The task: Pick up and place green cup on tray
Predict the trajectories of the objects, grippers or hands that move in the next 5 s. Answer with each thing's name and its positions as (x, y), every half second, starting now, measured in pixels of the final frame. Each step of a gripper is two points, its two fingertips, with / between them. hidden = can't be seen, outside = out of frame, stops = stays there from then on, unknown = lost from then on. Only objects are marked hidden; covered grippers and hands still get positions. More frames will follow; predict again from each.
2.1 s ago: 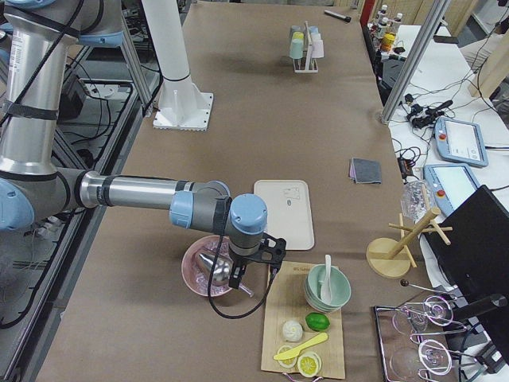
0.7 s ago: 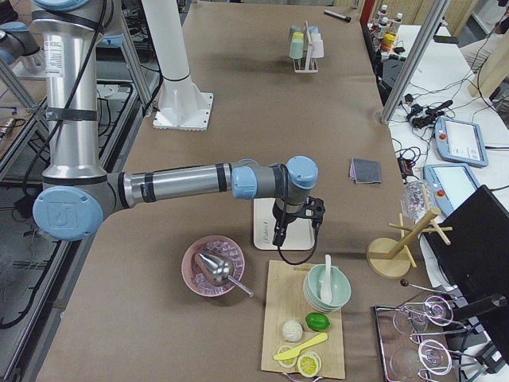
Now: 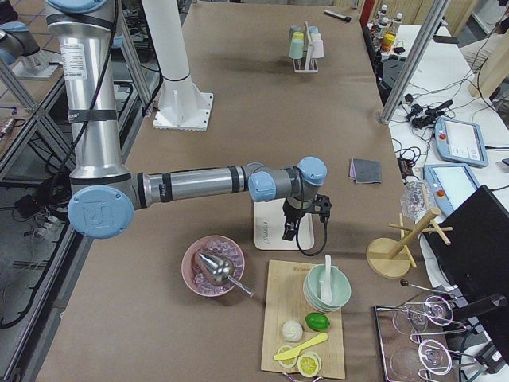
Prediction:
cream rectangular tray: (284, 214) (284, 214) (284, 214) (284, 214) (284, 214) (285, 214) (286, 215) (287, 214) (288, 213) (289, 213) (292, 205)
robot's left gripper: outside/(280, 0) outside outside outside outside (290, 6)/(275, 14) (290, 14)/(274, 20) (292, 17)/(278, 20) (290, 34)/(278, 33) (290, 41)/(281, 38) (292, 46)/(283, 41)
robot's right gripper: (286, 223)/(285, 243) (284, 232)/(283, 247) (285, 239)/(284, 251) (284, 242)/(284, 252) (283, 246)/(283, 252) (281, 250)/(281, 256) (282, 251)/(282, 252) (282, 251)/(282, 253) (282, 252)/(282, 253) (286, 247)/(286, 248) (292, 236)/(292, 238)

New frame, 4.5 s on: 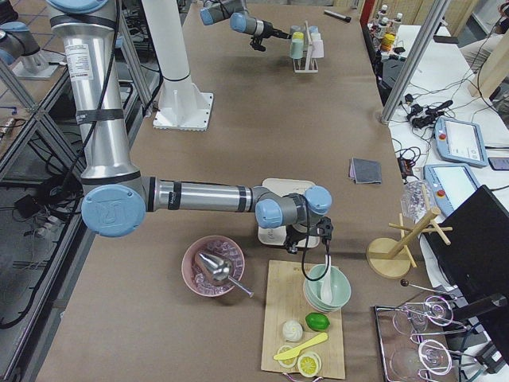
cream rectangular tray: (289, 213) (292, 205) (295, 197) (297, 189) (297, 187) (297, 186) (297, 185) (296, 184) (294, 171) (292, 159) (292, 150)
robot's left gripper: (291, 42)/(281, 38) (292, 46)/(283, 41) (290, 54)/(281, 48) (290, 58)/(282, 51) (290, 58)/(282, 52) (290, 60)/(281, 53) (290, 61)/(281, 54) (290, 62)/(282, 55) (293, 60)/(285, 53) (295, 57)/(287, 50) (297, 55)/(289, 49)
robot's right gripper: (286, 247)/(286, 248) (292, 236)/(292, 237) (294, 219)/(293, 220) (293, 210)/(293, 211) (293, 207)/(293, 208) (293, 206)/(293, 207) (293, 206)/(293, 207) (292, 202)/(292, 203) (291, 191)/(291, 192) (291, 182)/(291, 183) (293, 170)/(293, 171)

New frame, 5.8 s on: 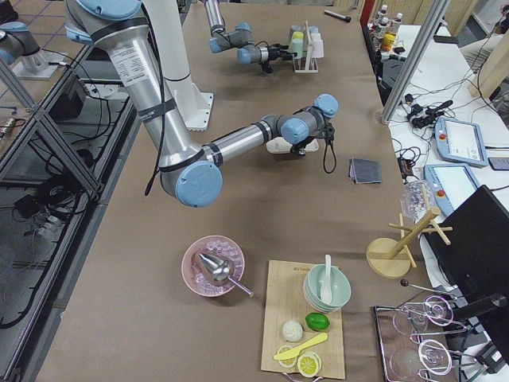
cream rectangular tray: (293, 135) (290, 124) (287, 112) (283, 106) stops
green cup: (297, 49) (297, 49) (297, 49) (300, 48) (301, 48) (300, 49) (300, 49) (300, 49) (301, 48) (303, 45) (307, 36)
robot's left gripper: (297, 59)/(289, 52) (297, 59)/(289, 52) (298, 57)/(291, 50) (298, 51)/(297, 49) (298, 50)/(297, 49) (299, 55)/(293, 48) (299, 58)/(292, 50) (301, 57)/(294, 49) (302, 54)/(296, 48) (303, 52)/(298, 47) (308, 43)/(303, 37)
robot's right gripper: (291, 150)/(291, 151) (286, 140)/(286, 141) (284, 130)/(284, 131) (281, 121)/(281, 122) (282, 120)/(282, 124) (293, 126)/(293, 142) (297, 151)/(297, 171) (299, 173)/(298, 194) (285, 196)/(283, 219) (272, 217)/(269, 242) (260, 230)/(255, 256)

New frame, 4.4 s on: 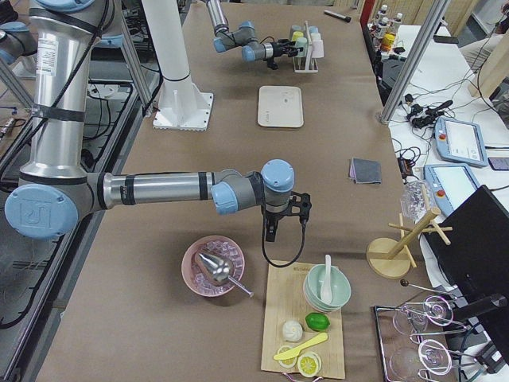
green cup: (301, 47) (306, 38) (310, 31) (314, 23) (312, 32) (306, 52) (300, 72) (294, 85) (286, 92) (279, 98) (280, 99)
robot's left gripper: (303, 53)/(298, 48) (307, 45)/(302, 39) (313, 33)/(308, 28) (316, 21)/(312, 18) (315, 30)/(311, 35) (308, 57)/(300, 66) (304, 75)/(294, 83) (295, 92)/(284, 96) (282, 100)/(271, 103) stops
robot's right gripper: (274, 213)/(271, 237) (263, 227)/(259, 253) (253, 235)/(246, 261) (252, 235)/(245, 261) (252, 237)/(245, 263) (250, 239)/(244, 265) (248, 242)/(243, 269) (246, 245)/(241, 273) (244, 249)/(239, 276) stops

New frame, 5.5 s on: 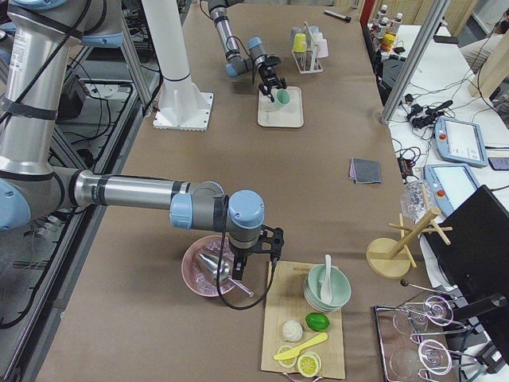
robot's left gripper: (286, 101)/(273, 105) (286, 101)/(273, 105) (286, 95)/(271, 99) (295, 80)/(280, 85) (317, 64)/(304, 73) (340, 30)/(334, 42) (328, 8)/(327, 18) (305, 3)/(308, 9) (291, 5)/(295, 10) (285, 3)/(289, 6) (284, 1)/(287, 5)

